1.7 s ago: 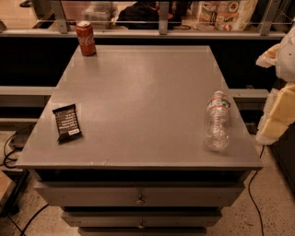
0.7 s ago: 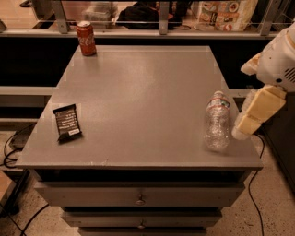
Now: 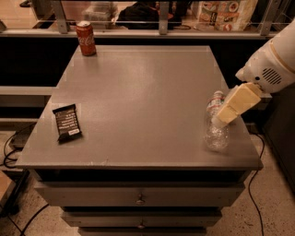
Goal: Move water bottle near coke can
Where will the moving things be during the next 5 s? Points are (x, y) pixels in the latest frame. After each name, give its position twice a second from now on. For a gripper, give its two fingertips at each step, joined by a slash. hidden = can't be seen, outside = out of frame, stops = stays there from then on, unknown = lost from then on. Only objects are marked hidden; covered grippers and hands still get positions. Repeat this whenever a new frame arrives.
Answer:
clear plastic water bottle: (218, 122) (218, 122) (218, 121) (217, 120) (215, 117) (212, 109) (210, 91) (207, 81) (197, 88) (181, 93) (173, 91)
robot gripper: (216, 123)/(237, 76) (212, 122)/(239, 78) (206, 124)/(235, 86) (200, 128)/(230, 94) (197, 130)/(226, 101) (201, 122)/(218, 106) (203, 103)/(218, 91) (200, 94)/(215, 81) (190, 100)/(205, 87) (174, 103)/(189, 91) (165, 101)/(180, 89)

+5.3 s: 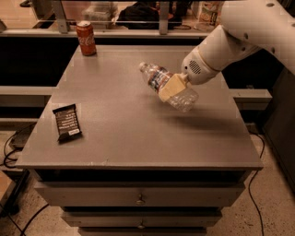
clear plastic water bottle: (170, 87) (160, 81) (145, 72) (139, 66) (136, 65) (132, 64) (129, 63) (120, 60) (112, 59) (109, 59) (108, 61)
robot gripper: (162, 98)/(177, 86) (152, 91)/(167, 80) (138, 80)/(153, 71) (131, 74)/(146, 67) (128, 71)/(144, 66) (124, 70)/(140, 65) (120, 69)/(137, 65) (111, 65)/(128, 64) (102, 63)/(120, 64) (99, 63)/(117, 63) (95, 63)/(118, 63)

